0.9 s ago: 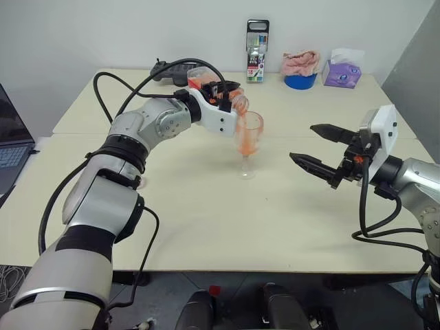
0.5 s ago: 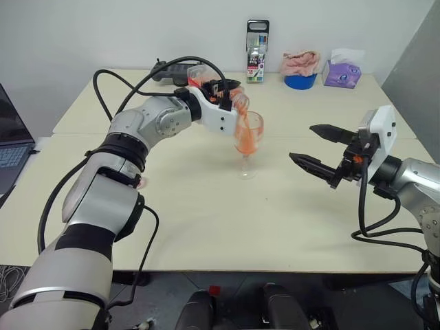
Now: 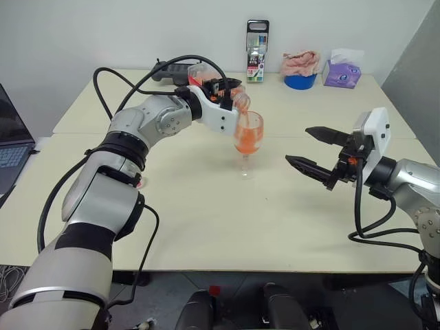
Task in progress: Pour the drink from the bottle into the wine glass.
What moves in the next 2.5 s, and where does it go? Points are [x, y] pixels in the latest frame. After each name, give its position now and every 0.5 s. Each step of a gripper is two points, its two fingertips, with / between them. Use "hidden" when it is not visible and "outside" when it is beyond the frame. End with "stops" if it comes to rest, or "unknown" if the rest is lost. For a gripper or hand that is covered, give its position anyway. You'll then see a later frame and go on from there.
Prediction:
clear bottle of orange drink: [216, 85] [219, 84] [196, 103] [167, 126] [149, 141] [148, 144]
left gripper: [242, 82]/[234, 102] [245, 80]/[236, 100] [207, 94]/[209, 107] [160, 114]/[176, 117] [131, 127]/[158, 125] [122, 135]/[160, 133]
right gripper: [305, 130]/[285, 157] [305, 128]/[285, 154] [281, 126]/[263, 154] [252, 124]/[236, 154] [235, 122]/[220, 155] [236, 122]/[222, 156]

